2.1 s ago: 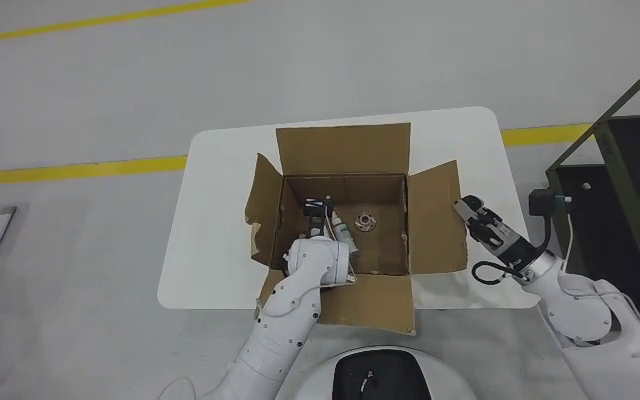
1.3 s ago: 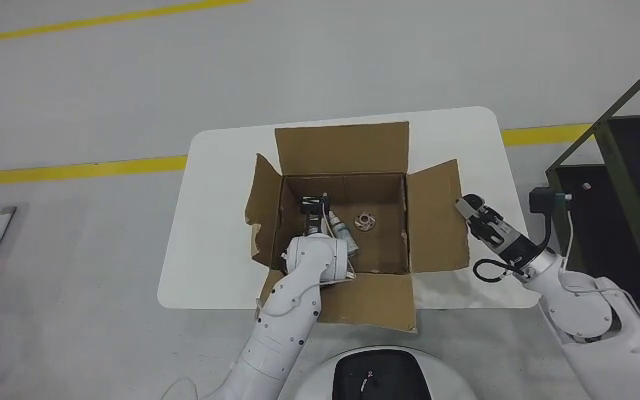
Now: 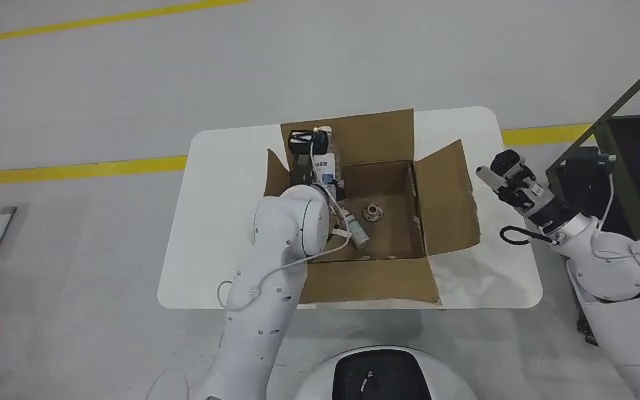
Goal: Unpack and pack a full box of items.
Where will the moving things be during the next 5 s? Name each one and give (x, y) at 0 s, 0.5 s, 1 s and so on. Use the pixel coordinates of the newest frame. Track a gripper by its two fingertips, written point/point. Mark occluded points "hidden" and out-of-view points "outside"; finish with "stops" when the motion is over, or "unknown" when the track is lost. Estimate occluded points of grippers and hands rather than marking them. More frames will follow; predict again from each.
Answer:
clear water bottle: (326, 167) (263, 135) (192, 154) (192, 154) (192, 154) (192, 154) (192, 154) (194, 156) (210, 204) (226, 252) (239, 273)
robot's left gripper: (314, 183)/(342, 184) (251, 150)/(283, 151) (178, 171)/(212, 168) (178, 171)/(212, 168) (178, 171)/(212, 168) (178, 171)/(212, 168) (178, 171)/(212, 168) (180, 172)/(214, 169) (199, 239)/(230, 242) (207, 264)/(236, 268) (223, 274)/(248, 279)
robot's right gripper: (477, 172)/(499, 157) (453, 172)/(472, 147) (402, 203)/(402, 202) (395, 211)/(395, 211) (360, 220)/(361, 219) (363, 211)/(363, 211) (360, 215)/(360, 215) (360, 215)/(361, 215) (360, 215)/(361, 215) (359, 216)/(360, 216) (369, 206)/(369, 206)

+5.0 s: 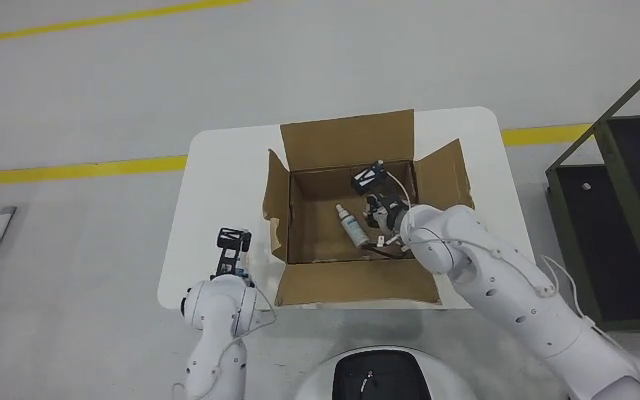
clear water bottle: (239, 273) (238, 280) (228, 277) (214, 274) stops
robot's left gripper: (223, 274)/(248, 279) (225, 282)/(249, 286) (212, 275)/(263, 283) (206, 265)/(263, 274) stops
robot's right gripper: (369, 206)/(369, 206) (373, 208)/(373, 208) (371, 211)/(371, 211) (359, 209)/(360, 208) (353, 215)/(363, 206) (344, 231)/(387, 196) (345, 234)/(373, 211) (349, 233)/(370, 218) (347, 236)/(370, 223) (344, 237)/(369, 224) (339, 243)/(372, 226)

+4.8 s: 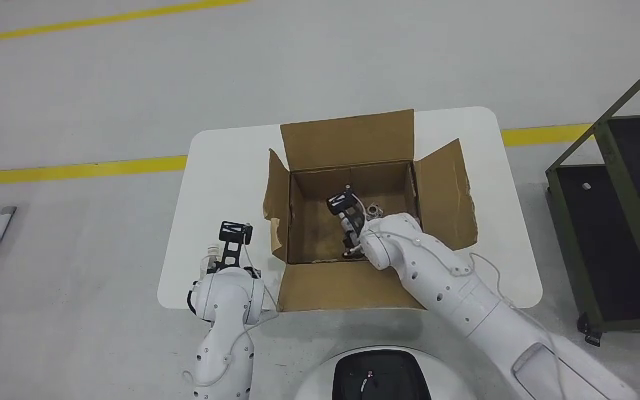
small spray bottle: (351, 228) (350, 228) (349, 211) (358, 169) (397, 142) (499, 99) (527, 161) (497, 254) (476, 258) (468, 256) (464, 257)
robot's right gripper: (340, 241)/(372, 225) (342, 242)/(368, 229) (345, 223)/(355, 218) (353, 180)/(365, 176) (369, 165)/(380, 163) (451, 95)/(465, 95) (520, 195)/(536, 195) (486, 276)/(500, 275) (470, 267)/(483, 264) (460, 264)/(472, 261) (450, 267)/(479, 261)

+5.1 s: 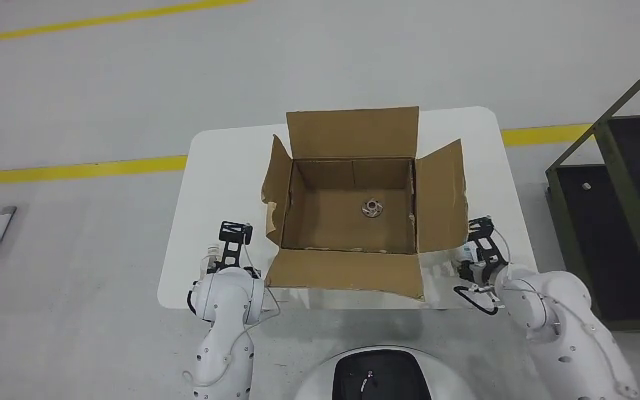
open cardboard box: (358, 204) (358, 204) (356, 203) (353, 201) (351, 200) (353, 191) stops
robot's right gripper: (449, 266)/(483, 259) (514, 183)/(538, 206) (496, 175)/(496, 178) (453, 184)/(459, 207) (446, 195)/(446, 196) (442, 177)/(442, 177) (441, 157)/(464, 169) (410, 135)/(466, 122) (372, 183)/(372, 183) (372, 198)/(372, 197) (364, 185)/(365, 185)

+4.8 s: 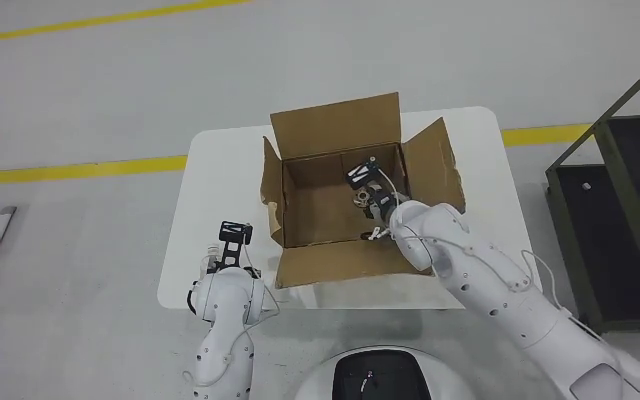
robot's right gripper: (370, 196)/(370, 196) (361, 174)/(361, 173) (361, 198)/(369, 193) (357, 198)/(375, 186) (356, 202)/(374, 189) (361, 195)/(361, 195) (355, 196)/(365, 188) (353, 204)/(370, 190) (348, 207)/(359, 198) (346, 217)/(355, 208) (340, 216)/(355, 199)

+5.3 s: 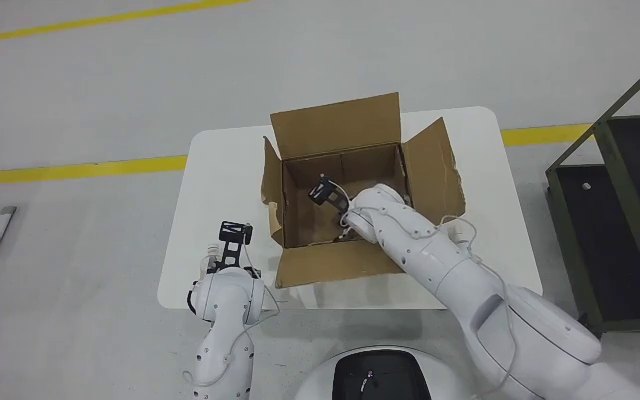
round metal flange: hidden hidden hidden hidden hidden (350, 171) (369, 165) (379, 165) (397, 123) (434, 167) (472, 211)
robot's right gripper: (341, 219)/(355, 203) (341, 211)/(355, 197) (340, 215)/(352, 202) (344, 211)/(350, 205) (342, 189)/(349, 183) (343, 163)/(352, 159) (370, 161)/(378, 160) (380, 160)/(388, 160) (399, 118)/(405, 120) (505, 106)/(510, 110) (528, 202)/(538, 206)

